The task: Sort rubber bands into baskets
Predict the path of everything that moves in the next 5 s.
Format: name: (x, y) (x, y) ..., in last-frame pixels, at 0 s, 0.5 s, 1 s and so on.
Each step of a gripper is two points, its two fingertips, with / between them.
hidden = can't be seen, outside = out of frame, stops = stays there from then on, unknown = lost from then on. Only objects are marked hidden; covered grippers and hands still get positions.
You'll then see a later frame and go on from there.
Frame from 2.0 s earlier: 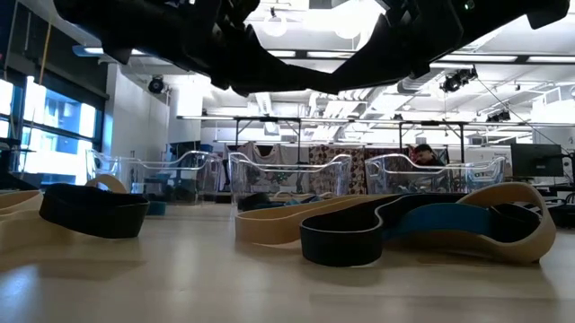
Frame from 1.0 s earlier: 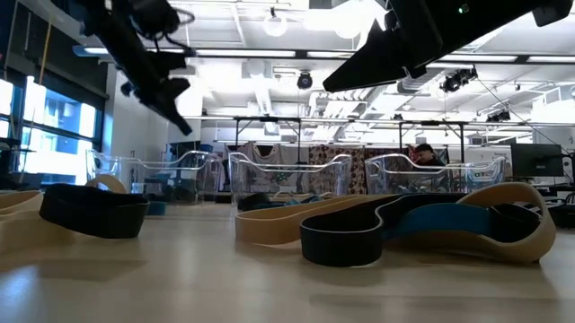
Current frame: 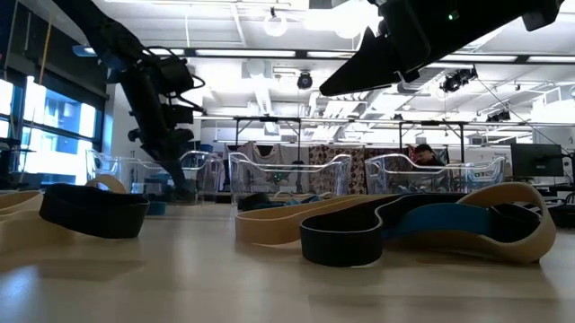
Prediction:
tan rubber band: (16, 203) (16, 203) (16, 203) (16, 203) (16, 203) (31, 191) (68, 160) (105, 130) (166, 107) (234, 113) (268, 142)
robot's left gripper: (172, 170)/(176, 172) (172, 154)/(179, 155) (175, 107)/(174, 99) (124, 71)/(98, 51) (74, 135)/(31, 122) (66, 192)/(23, 191) (26, 203)/(24, 203) (72, 110)/(71, 110) (202, 65)/(202, 64) (255, 79)/(255, 79) (276, 117)/(276, 117)
robot's right gripper: (322, 91)/(326, 92) (322, 91)/(326, 92) (322, 91)/(326, 92) (323, 93)/(327, 94) (323, 94)/(328, 94) (324, 95)/(328, 95) (324, 95)/(328, 95) (324, 95)/(328, 95) (324, 95)/(328, 96) (324, 95)/(328, 96) (333, 111)/(337, 112)

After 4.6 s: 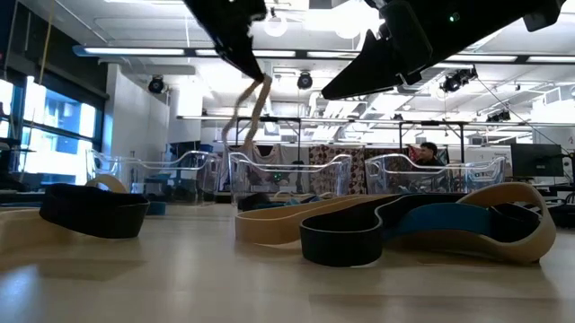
tan rubber band: (246, 115) (273, 149) (279, 172) (284, 188) (286, 193) stops
large black rubber band: (373, 226) (373, 226) (373, 226) (373, 226) (373, 226) (373, 226) (373, 226) (373, 226) (373, 226) (373, 226) (370, 214)
robot's left gripper: (262, 83)/(262, 83) (279, 128)/(279, 128) (287, 157)/(287, 157) (289, 156)/(291, 158) (297, 129)/(299, 130) (275, 80)/(275, 79) (247, 63)/(245, 61) (239, 60)/(237, 58) stops
robot's right gripper: (324, 95)/(328, 96) (334, 114)/(339, 115) (335, 114)/(339, 115) (335, 114)/(339, 115) (333, 115)/(338, 116) (334, 117)/(337, 119) (350, 127)/(350, 133) (446, 149)/(436, 160) (439, 168)/(434, 178) (445, 212)/(442, 216) (404, 159)/(403, 159)

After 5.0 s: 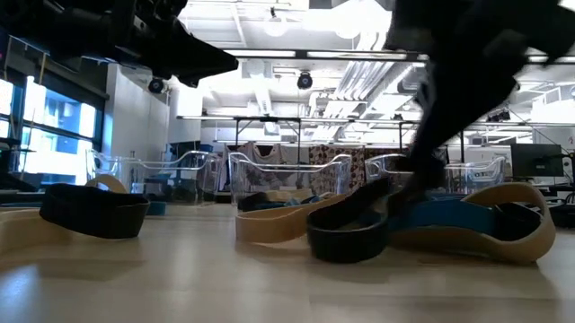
large black rubber band: (370, 214) (334, 100) (290, 115) (283, 109) (258, 115) (206, 109) (174, 116) (156, 150) (144, 179) (147, 185) (149, 190)
robot's left gripper: (238, 64)/(237, 62) (237, 64)/(235, 61) (261, 68)/(256, 56) (287, 63)/(287, 49) (283, 67)/(283, 66) (230, 79)/(230, 79) (182, 90)/(182, 90) (164, 138)/(164, 138) (155, 163)/(156, 164) (162, 148)/(167, 150) (203, 115)/(207, 114)
robot's right gripper: (404, 159)/(403, 159) (325, 61)/(325, 61) (295, 58)/(295, 58) (292, 54)/(293, 54) (289, 52)/(293, 51) (296, 51)/(309, 46) (299, 57)/(312, 51) (303, 63)/(315, 57) (302, 63)/(314, 59) (302, 66)/(314, 62) (329, 79)/(341, 76)

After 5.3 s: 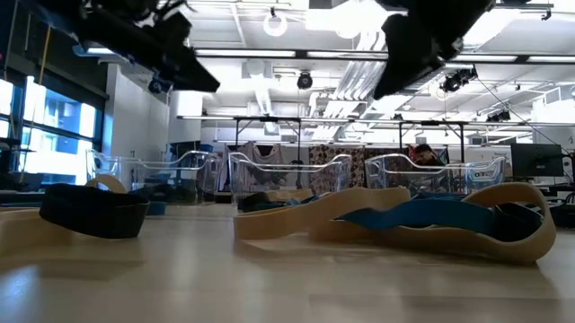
thin blue rubber band: hidden hidden hidden hidden hidden (381, 121) (406, 136) (429, 159) (436, 182) (438, 188) (438, 188)
robot's left gripper: (218, 89)/(221, 85) (222, 48)/(219, 40) (214, 43)/(209, 35) (214, 44)/(209, 36) (214, 45)/(209, 37) (213, 49)/(208, 41) (214, 49)/(209, 41) (214, 49)/(209, 41) (214, 49)/(209, 42) (213, 49)/(208, 41) (170, 47)/(164, 43)
robot's right gripper: (378, 99)/(388, 96) (370, 135)/(372, 134) (371, 169)/(369, 168) (388, 208)/(381, 202) (389, 210)/(388, 209) (376, 127)/(376, 127) (417, 97)/(417, 97) (421, 150)/(421, 150) (427, 165)/(437, 162) (425, 150)/(440, 145) (391, 120)/(392, 120)

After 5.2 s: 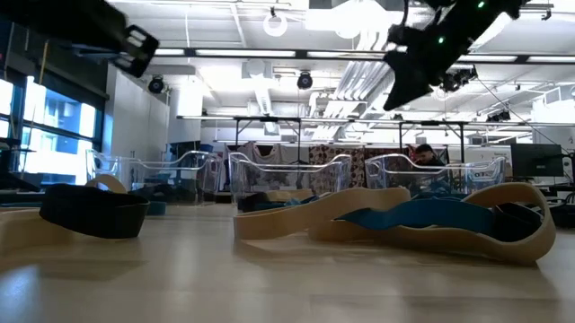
tan rubber band: (16, 218) (16, 218) (16, 218) (16, 218) (23, 214) (92, 166) (190, 139) (252, 125) (275, 154) (281, 179) (282, 186)
robot's left gripper: (117, 46)/(115, 45) (35, 99)/(34, 99) (56, 173)/(30, 172) (48, 208)/(22, 209) (48, 203)/(46, 203) (165, 122)/(165, 122) (233, 98)/(233, 98) (259, 82)/(259, 82) (276, 123)/(276, 123) (272, 168)/(273, 168) (279, 152)/(282, 154)
robot's right gripper: (386, 108)/(386, 108) (385, 85)/(385, 85) (339, 102)/(339, 102) (323, 106)/(323, 106) (324, 108)/(324, 108) (325, 110)/(325, 110) (324, 110)/(324, 110) (325, 111)/(325, 111) (325, 111)/(325, 111) (326, 112)/(326, 112) (330, 117)/(330, 117)

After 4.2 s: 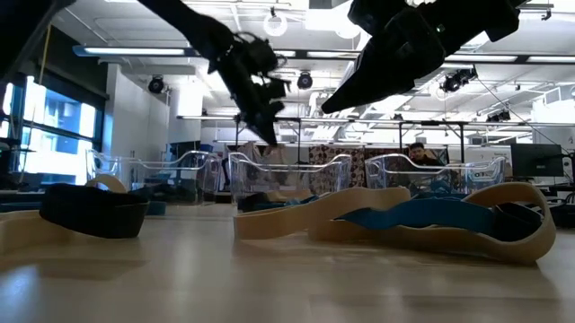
tan rubber band: (280, 175) (282, 182) (283, 189) (284, 196) stops
small black rubber band: (517, 217) (517, 217) (517, 217) (517, 217) (517, 217) (517, 217) (492, 197) (404, 131) (344, 102) stops
robot's left gripper: (274, 147)/(274, 147) (269, 169)/(271, 170) (301, 139)/(304, 141) (334, 129)/(338, 129) (317, 100)/(321, 98) (279, 76)/(278, 72) (265, 78)/(263, 73) (263, 79)/(260, 73) (289, 85)/(293, 79) (319, 104)/(330, 102) (322, 94)/(327, 94)
robot's right gripper: (325, 111)/(325, 111) (327, 114)/(327, 114) (329, 116)/(329, 116) (381, 130)/(381, 130) (489, 160)/(469, 167) (517, 229)/(489, 225) (492, 224)/(490, 224) (400, 137)/(400, 137) (350, 112)/(350, 112) (348, 107)/(348, 108) (347, 107)/(347, 107)

